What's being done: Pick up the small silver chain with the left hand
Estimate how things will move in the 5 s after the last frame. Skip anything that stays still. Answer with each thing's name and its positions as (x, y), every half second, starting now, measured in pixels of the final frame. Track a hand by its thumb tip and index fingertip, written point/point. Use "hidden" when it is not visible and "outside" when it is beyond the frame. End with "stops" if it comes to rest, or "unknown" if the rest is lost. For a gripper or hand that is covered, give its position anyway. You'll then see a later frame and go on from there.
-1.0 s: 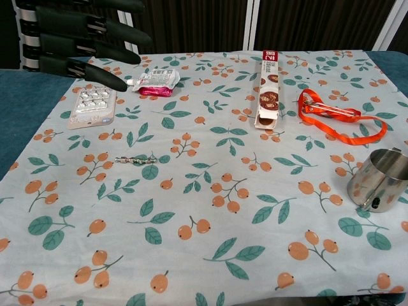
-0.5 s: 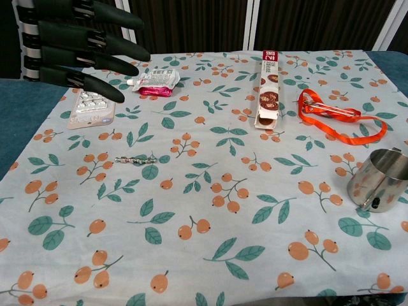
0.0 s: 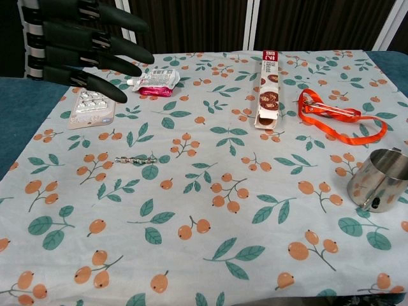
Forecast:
small silver chain: (136, 161) (136, 161) (136, 161) (136, 161) (136, 161) (136, 161) (136, 161) (136, 161) (136, 161) (135, 159) (135, 152)
left robot hand: (15, 66)/(126, 99) (31, 66)/(101, 73) (33, 108)/(73, 68) (49, 144)/(66, 120) (86, 153)/(94, 135) (113, 161)/(116, 148) (124, 164)/(122, 154) (129, 165)/(124, 159) (130, 166)/(123, 160) (129, 166)/(120, 160) (130, 158)/(120, 154)

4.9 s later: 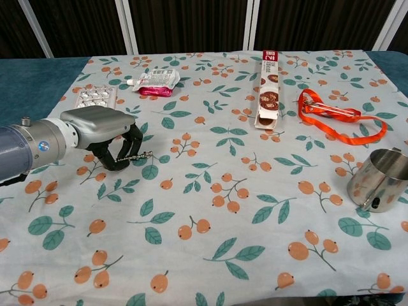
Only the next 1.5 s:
small silver chain: (134, 157) (141, 130) (155, 91) (195, 74)
left robot hand: (129, 163)/(119, 159) (136, 137)/(126, 134) (149, 99)/(139, 94) (188, 81)/(178, 75)

